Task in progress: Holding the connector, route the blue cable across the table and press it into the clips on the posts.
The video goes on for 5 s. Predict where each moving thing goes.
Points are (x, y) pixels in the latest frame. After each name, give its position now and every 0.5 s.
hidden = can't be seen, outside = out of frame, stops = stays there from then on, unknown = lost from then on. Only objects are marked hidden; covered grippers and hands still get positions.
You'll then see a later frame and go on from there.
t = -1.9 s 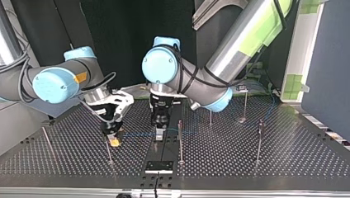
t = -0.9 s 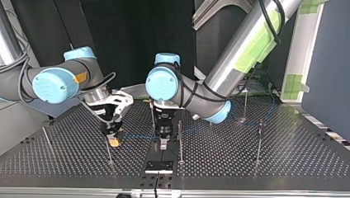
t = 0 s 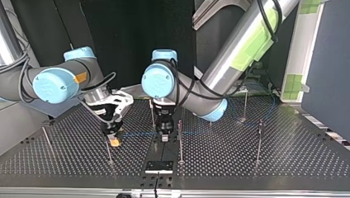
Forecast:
thin blue cable: (214, 114) (214, 114) (214, 113) (214, 111) (212, 109) (211, 107) (209, 104) (207, 104) (206, 105) (204, 106) (203, 107)
robot's left gripper: (166, 140) (166, 137) (167, 134) (165, 121) (168, 115) (167, 101) (170, 86) (166, 92) (164, 100) (164, 113) (168, 123)
robot's right gripper: (119, 137) (118, 137) (121, 135) (125, 125) (128, 110) (129, 102) (133, 89) (129, 92) (126, 95) (122, 100) (117, 108)

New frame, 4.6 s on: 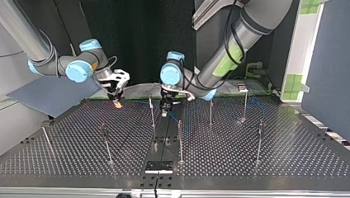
thin blue cable: (204, 107) (203, 107) (202, 108) (200, 107) (199, 106) (197, 106) stops
robot's left gripper: (164, 116) (169, 122) (167, 115) (162, 107) (147, 95) (135, 88) (136, 94) (135, 99) (138, 99) (132, 105) (131, 106)
robot's right gripper: (121, 102) (117, 109) (113, 110) (109, 109) (106, 108) (101, 108) stops

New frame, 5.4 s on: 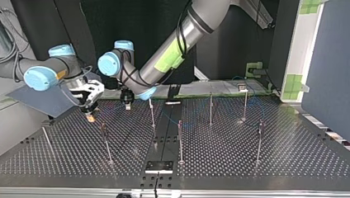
thin blue cable: (194, 107) (187, 108) (182, 109) (180, 110) (179, 111) (180, 112) stops
robot's left gripper: (128, 109) (121, 113) (117, 114) (114, 118) (114, 119) (120, 125) (127, 138) (129, 136) (129, 133) (123, 127) (118, 128)
robot's right gripper: (95, 115) (85, 122) (79, 125) (75, 126) (74, 126) (79, 125) stops

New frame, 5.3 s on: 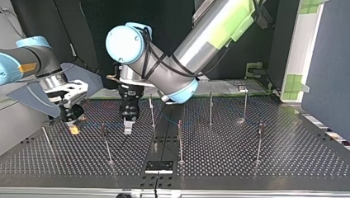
robot's left gripper: (128, 129) (140, 120) (142, 106) (144, 90) (151, 80) (167, 73) (177, 66) (184, 55) (190, 48) stops

